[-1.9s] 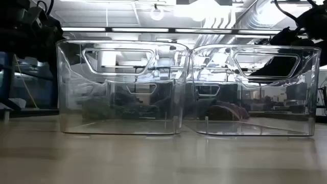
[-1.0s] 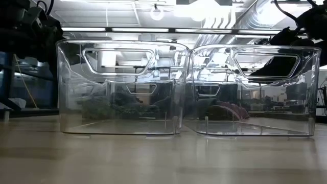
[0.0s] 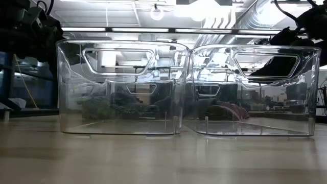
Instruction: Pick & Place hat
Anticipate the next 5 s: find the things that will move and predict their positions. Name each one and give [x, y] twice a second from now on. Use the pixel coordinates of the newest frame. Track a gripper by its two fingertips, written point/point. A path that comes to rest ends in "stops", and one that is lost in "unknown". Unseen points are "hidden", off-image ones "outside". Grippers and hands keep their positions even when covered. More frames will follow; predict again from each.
robot's right gripper: [248, 78]/[248, 78] [248, 78]/[248, 78] [248, 78]/[248, 78] [248, 78]/[248, 78] [248, 78]/[248, 78] [248, 78]/[248, 78] [246, 76]/[246, 76] [241, 48]/[241, 48] [235, 34]/[235, 34] [234, 31]/[234, 31] [236, 49]/[237, 51]

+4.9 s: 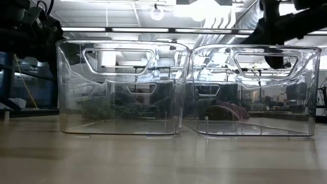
robot's right gripper: [236, 47]/[236, 48] [234, 48]/[239, 61] [229, 58]/[240, 72] [216, 74]/[229, 84] [206, 86]/[220, 96] [202, 92]/[215, 102] [199, 94]/[212, 103] [198, 91]/[211, 101] [193, 95]/[205, 105] [196, 97]/[202, 102] [194, 94]/[194, 94]

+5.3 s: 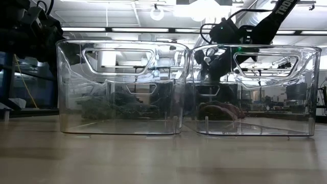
dark gray baseball cap: [181, 104] [179, 94] [180, 63] [182, 19] [188, 1] [205, 2] [207, 19] [205, 46] [222, 54] [224, 43] [220, 40]
robot's right gripper: [192, 89]/[192, 90] [196, 74]/[196, 74] [197, 43]/[197, 44] [211, 7]/[211, 7] outside outside outside [228, 22]/[228, 23] [250, 22]/[250, 22] [255, 14]/[255, 14] [249, 11]/[249, 12]

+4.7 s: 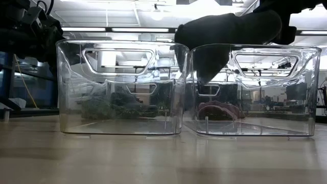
dark gray baseball cap: [223, 41] [218, 39] [217, 40] [212, 36] [207, 31] [202, 27] [199, 30] [198, 26] [196, 20] [196, 16] [199, 11]
robot's left gripper: [86, 61]/[85, 54] [86, 61]/[85, 54] [87, 61]/[85, 53] [85, 56]/[84, 46] [92, 35]/[91, 24] [115, 41]/[119, 28] [151, 28]/[157, 28] [170, 18]/[180, 23] [161, 20]/[172, 26] [155, 18]/[169, 17] [164, 27]/[175, 15]
robot's right gripper: [254, 12]/[254, 12] [249, 12]/[249, 12] [247, 14]/[247, 15] [241, 18]/[241, 18] [237, 11]/[237, 11] [230, 7]/[230, 7] [225, 11]/[225, 11] [226, 10]/[226, 11] [226, 5]/[226, 5] outside outside

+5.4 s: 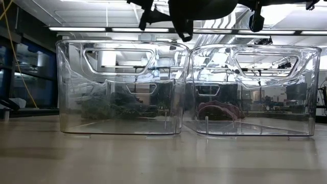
dark gray baseball cap: [200, 9] [200, 15] [200, 13] [201, 7] [201, 8] [201, 10] [196, 14] [179, 8] [171, 4] hidden hidden
robot's left gripper: [175, 18]/[182, 1] [177, 15]/outside [174, 11]/outside [181, 4]/outside [181, 2]/outside outside outside outside outside outside outside
robot's right gripper: outside [228, 5]/[228, 5] outside outside outside outside outside/[229, 8] outside/[236, 9] outside/[239, 12] outside/[240, 11] outside/[241, 13]

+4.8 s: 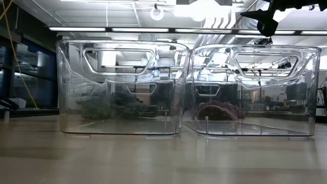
dark gray baseball cap: hidden [141, 4] [140, 22] [141, 49] [136, 59] [133, 67] [131, 76] [131, 83] [132, 90] stops
robot's left gripper: outside outside outside [150, 12]/[150, 12] [151, 21]/[151, 21] [155, 24]/[155, 24] [149, 57]/[149, 57] [163, 63]/[163, 63] [152, 77]/[152, 77] [151, 81]/[151, 81] [146, 81]/[155, 79]
robot's right gripper: outside/[241, 13] outside/[241, 15] outside/[241, 16] outside/[241, 16] outside/[242, 18] outside/[242, 18] [246, 0]/[242, 19] [246, 0]/[242, 19] [246, 0]/[242, 19] [245, 2]/[242, 20] [246, 4]/[242, 22]

